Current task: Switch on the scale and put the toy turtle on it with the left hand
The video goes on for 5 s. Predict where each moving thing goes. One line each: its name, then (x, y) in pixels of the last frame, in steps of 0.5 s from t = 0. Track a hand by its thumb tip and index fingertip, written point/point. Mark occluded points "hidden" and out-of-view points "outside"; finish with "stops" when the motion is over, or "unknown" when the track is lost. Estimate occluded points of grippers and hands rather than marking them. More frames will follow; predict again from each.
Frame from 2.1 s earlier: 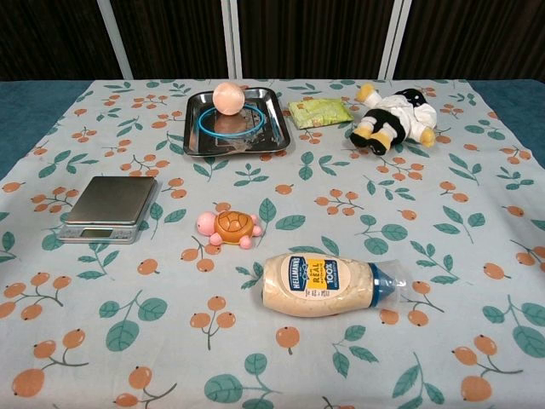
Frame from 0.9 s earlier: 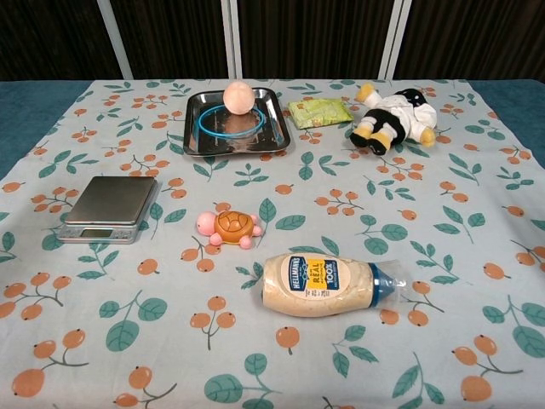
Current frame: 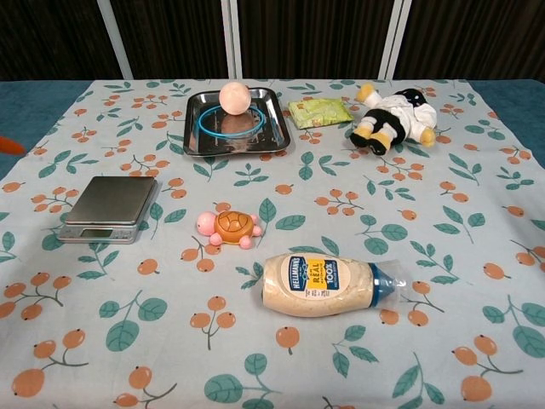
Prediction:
left robot hand: (0, 209)/(23, 151) (0, 246)/(46, 196) (0, 262)/(54, 215) (0, 270)/(59, 225) (0, 271)/(61, 226) (2, 269)/(66, 226) (4, 271)/(68, 228) (4, 274)/(69, 231) (4, 275)/(69, 231) (6, 262)/(69, 216) (27, 222)/(88, 155)

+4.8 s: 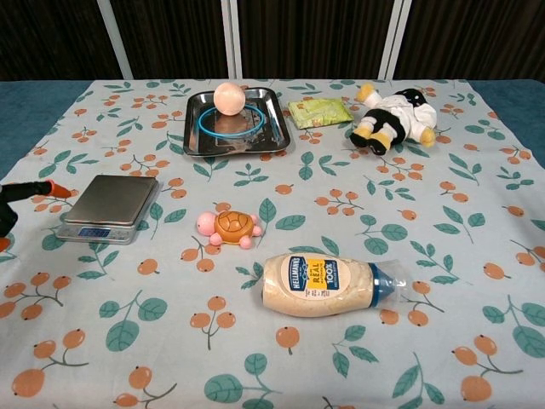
pink and orange toy turtle: (230, 228) (230, 228) (230, 228) (230, 228) (230, 228) (232, 228) (235, 227) (232, 203) (151, 165) (113, 177) (112, 190)
left robot hand: (9, 243)/(70, 194) (55, 190)/(116, 95) (163, 194)/(220, 104) (192, 226)/(250, 149) (207, 242)/(263, 175) (221, 247)/(273, 191) (229, 241)/(272, 201) (232, 216)/(267, 180) (151, 178)/(186, 141) (113, 190)/(149, 153) (103, 205)/(144, 159)

